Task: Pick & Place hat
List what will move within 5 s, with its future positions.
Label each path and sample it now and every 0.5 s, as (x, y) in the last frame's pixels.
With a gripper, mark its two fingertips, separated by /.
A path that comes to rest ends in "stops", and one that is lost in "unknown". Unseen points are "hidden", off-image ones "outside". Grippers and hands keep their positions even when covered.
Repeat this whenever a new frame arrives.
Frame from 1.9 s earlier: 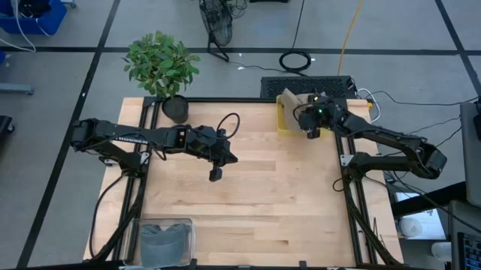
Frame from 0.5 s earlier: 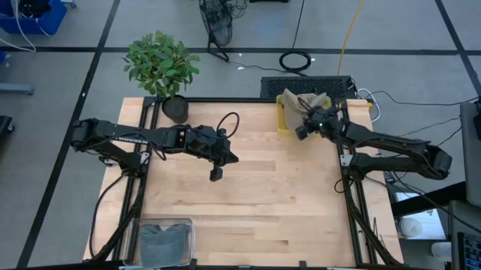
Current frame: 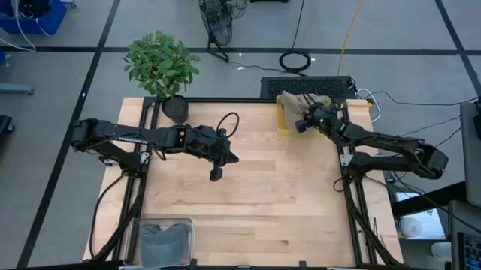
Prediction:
robot's right gripper: (303, 111)/(307, 110) (300, 114)/(303, 112) (311, 106)/(315, 104) (307, 120)/(310, 118) (309, 122)/(313, 120) (311, 101)/(315, 99) (304, 97)/(308, 95) (302, 97)/(305, 96) (301, 104)/(304, 103) (302, 109)/(305, 108) (307, 97)/(310, 96)

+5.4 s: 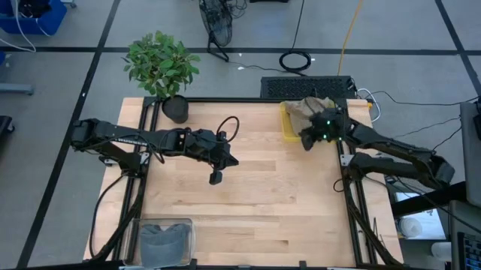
robot's left gripper: (239, 163)/(239, 164) (239, 163)/(239, 164) (240, 163)/(240, 164) (240, 162)/(240, 164) (238, 162)/(238, 163) (224, 154)/(224, 155) (208, 152)/(208, 153) (199, 153)/(198, 154) (191, 153)/(191, 154) (184, 155)/(184, 156) (184, 157)/(184, 158)
robot's right gripper: (298, 131)/(301, 129) (300, 147)/(304, 145) (303, 135)/(305, 134) (298, 135)/(298, 135) (293, 140)/(293, 140) (297, 141)/(297, 141) (302, 144)/(303, 144) (302, 152)/(302, 151) (302, 153)/(302, 153) stops

